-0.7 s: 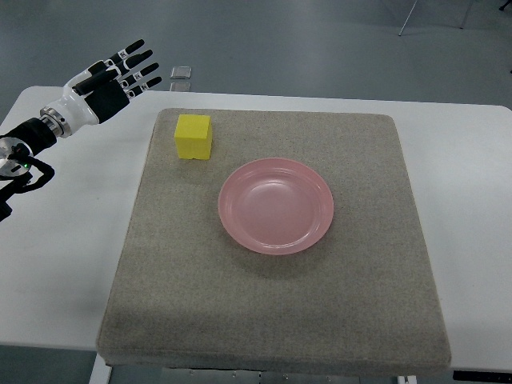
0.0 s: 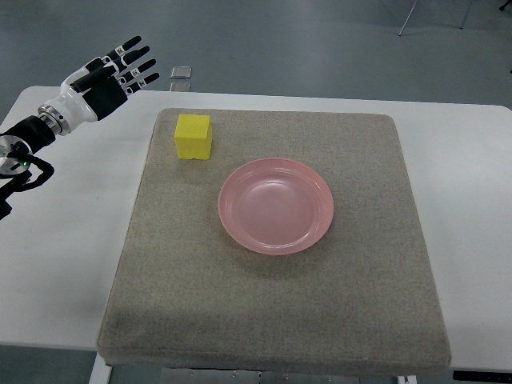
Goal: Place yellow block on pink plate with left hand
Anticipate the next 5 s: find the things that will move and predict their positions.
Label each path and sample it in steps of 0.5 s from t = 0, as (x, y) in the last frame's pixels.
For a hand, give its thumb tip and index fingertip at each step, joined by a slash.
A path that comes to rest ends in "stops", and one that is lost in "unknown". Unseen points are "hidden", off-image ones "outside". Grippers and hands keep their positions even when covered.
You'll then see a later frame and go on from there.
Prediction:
yellow block: (194, 137) (194, 137) (194, 137) (194, 137) (192, 135) (191, 132) (197, 130) (233, 142) (271, 187) (278, 195) (278, 194)
black and white robot hand: (114, 70)/(140, 38) (137, 96)/(161, 58) (160, 122)/(183, 78) (183, 149)/(204, 98) (187, 148)/(206, 106) (190, 147)/(208, 114) (199, 146)/(218, 120) (232, 158)/(258, 133) (266, 204)/(297, 182) (271, 215)/(308, 185) (253, 169)/(291, 110)

